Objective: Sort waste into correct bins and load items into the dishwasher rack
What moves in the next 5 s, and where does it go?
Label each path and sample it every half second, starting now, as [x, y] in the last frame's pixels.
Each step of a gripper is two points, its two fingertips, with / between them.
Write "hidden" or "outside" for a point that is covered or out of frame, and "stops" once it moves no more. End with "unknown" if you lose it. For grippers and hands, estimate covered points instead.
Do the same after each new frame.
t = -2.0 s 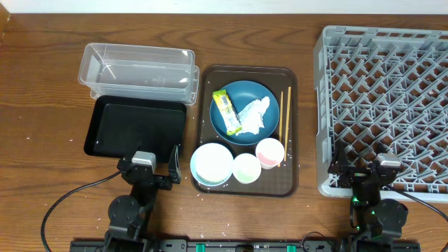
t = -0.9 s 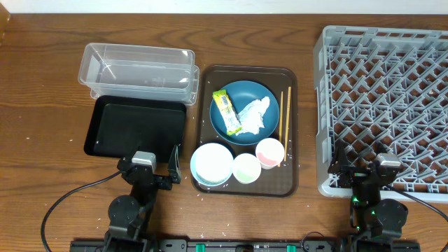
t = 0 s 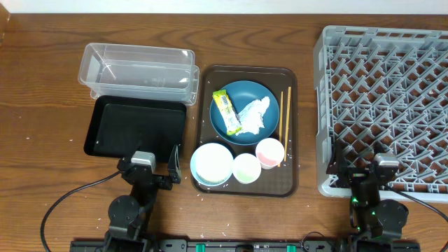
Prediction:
pale green cup: [246, 169] [246, 169] [246, 169] [246, 169] [246, 169] [247, 173] [238, 143] [240, 134] [251, 138] [280, 137] [370, 134]
robot's left gripper: [142, 141]/[175, 146] [140, 137]/[174, 141] [186, 132]/[212, 138] [214, 159]/[240, 168] [224, 158]/[242, 166] [236, 168]/[236, 168] [214, 136]/[214, 136] [223, 139]/[223, 139] [222, 139]/[222, 139] [222, 136]/[224, 145] [219, 135]/[227, 141]
robot's right gripper: [335, 142]/[371, 142] [325, 151]/[361, 146] [325, 135]/[358, 134] [321, 138]/[352, 138] [319, 140]/[349, 143] [319, 141]/[349, 143] [310, 139]/[337, 136] [263, 159]/[275, 127] [236, 160]/[239, 139] [276, 150]/[292, 139] [359, 140]/[382, 150]

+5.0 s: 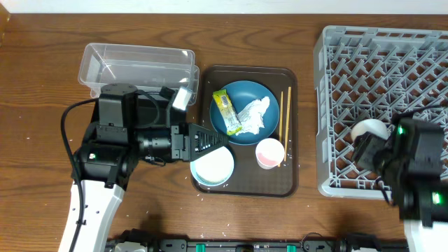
pale green cup: [370, 134] [366, 151] [366, 152] [365, 153] [365, 153] [365, 153] [365, 153] hidden [365, 153] stops
pink cup: [270, 153] [270, 153] [270, 153] [270, 153] [264, 148] [250, 137] [249, 139] [247, 139] [329, 119] [398, 145] [407, 153]
robot's left gripper: [219, 135]/[227, 141] [219, 142]/[234, 147] [217, 146]/[245, 157] [241, 137]/[264, 147] [254, 149]/[259, 151] [235, 128]/[235, 128] [235, 133]/[235, 133] [235, 134]/[235, 134] [232, 128]/[238, 136] stops
robot's right gripper: [359, 140]/[382, 150] [352, 140]/[377, 156] [348, 116]/[376, 133] [334, 132]/[363, 143] [333, 133]/[362, 145] [321, 132]/[351, 137] [253, 152]/[267, 124] [244, 157]/[251, 137] [311, 130]/[332, 127] [400, 138]/[419, 157] [393, 133]/[410, 162]

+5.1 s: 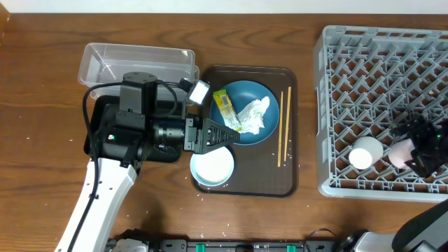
light blue bowl: [212, 165] [212, 165] [212, 165] [212, 165] [212, 165] hidden [156, 124] [148, 119] [152, 121] [158, 128] [163, 136]
white rice: [213, 163] [213, 163] [213, 163] hidden hidden hidden [153, 137] [141, 141] [135, 139] stops
robot's left gripper: [231, 130]/[238, 137] [220, 145]/[244, 149] [190, 140]/[220, 145] [221, 162]/[243, 171] [235, 171]/[236, 172] [211, 141]/[211, 141] [165, 111]/[165, 111] [140, 109]/[140, 109] [147, 112]/[147, 112] [151, 114]/[151, 114] [166, 131]/[166, 131]
robot's right gripper: [393, 129]/[408, 158] [360, 110]/[389, 122] [319, 127]/[350, 127] [317, 128]/[348, 128] stops

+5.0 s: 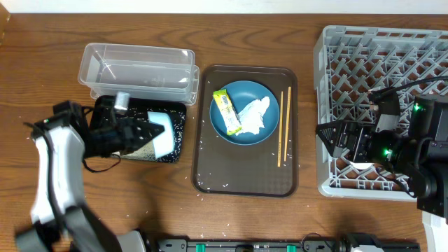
light blue bowl: [160, 134] [195, 154] [224, 167] stops
yellow-green snack wrapper: [227, 112] [227, 112] [227, 112] [227, 112] hidden hidden [142, 76] [140, 79] stops
crumpled white napkin: [253, 116] [253, 116] [253, 116] [253, 116] [249, 117] [246, 120] [242, 124] [242, 125] [242, 125] [242, 125] hidden
robot's left gripper: [164, 129]/[164, 129] [213, 153]/[213, 153] [223, 160]/[237, 164] [224, 108]/[248, 116] [224, 114]/[236, 118] [220, 93]/[221, 93] [154, 65]/[171, 62] [210, 93]/[228, 98] [237, 119]/[252, 129] [243, 123]/[244, 123] [170, 56]/[177, 57]

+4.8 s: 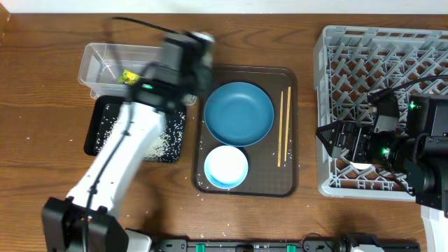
robot's left gripper: [198, 67]/[198, 67] [160, 68]/[183, 71] [157, 94]/[186, 99] [159, 106]/[192, 111] [158, 106]/[192, 112] [141, 110]/[178, 121] [144, 140]/[178, 150] [150, 145]/[182, 154] stops
robot's right gripper: [318, 131]/[351, 136] [318, 133]/[351, 137] [318, 132]/[352, 137] [318, 131]/[352, 135] [318, 131]/[352, 135] [318, 131]/[352, 135] [318, 131]/[352, 135] [318, 131]/[352, 135] [318, 131]/[352, 135] [319, 109]/[351, 116] [238, 121]/[271, 117]

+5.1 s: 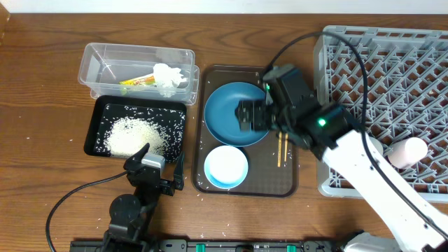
dark blue plate: [239, 114] [239, 114] [242, 102] [349, 67] [415, 49] [419, 55] [423, 62] [425, 62] [429, 67] [430, 69] [430, 71]
robot's right gripper: [238, 108]/[269, 107] [262, 103]/[278, 107] [278, 102]/[278, 102] [387, 80]/[387, 80] outside outside outside [447, 52]/[447, 52] outside outside outside

